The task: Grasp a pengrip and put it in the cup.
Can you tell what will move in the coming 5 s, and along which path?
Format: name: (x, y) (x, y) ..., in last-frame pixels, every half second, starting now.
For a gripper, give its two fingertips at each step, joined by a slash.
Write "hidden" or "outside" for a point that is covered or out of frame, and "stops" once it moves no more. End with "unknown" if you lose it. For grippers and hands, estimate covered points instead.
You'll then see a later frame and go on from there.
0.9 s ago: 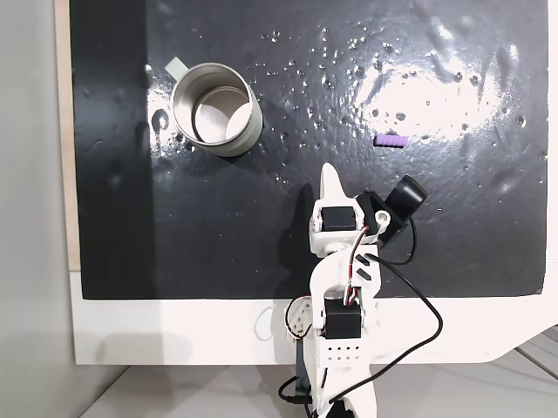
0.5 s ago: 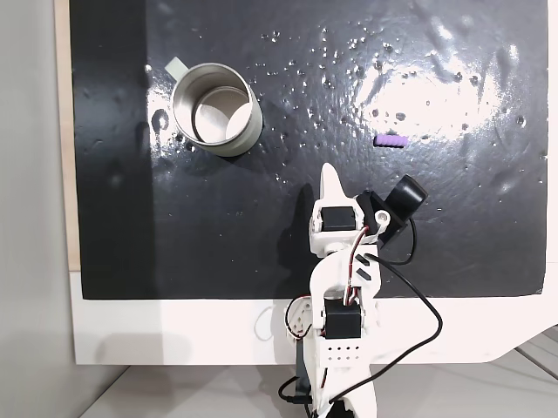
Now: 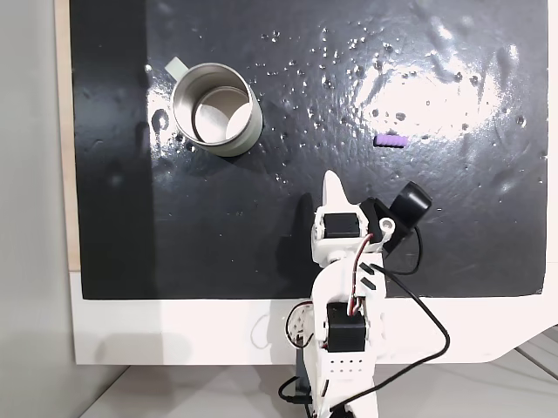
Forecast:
purple pen grip: (391, 140) (391, 140) (391, 140) (391, 140) (391, 140) (391, 140) (404, 131) (403, 119) (341, 83) hidden hidden
gripper: (339, 171)/(339, 171) (374, 158)/(371, 170) (403, 150)/(393, 188) (403, 147)/(397, 183) (401, 144)/(399, 176) (400, 142)/(399, 154) (412, 129)/(411, 131) (440, 115)/(440, 116) (359, 69)/(359, 70) (252, 61)/(252, 62) (209, 82)/(213, 88)

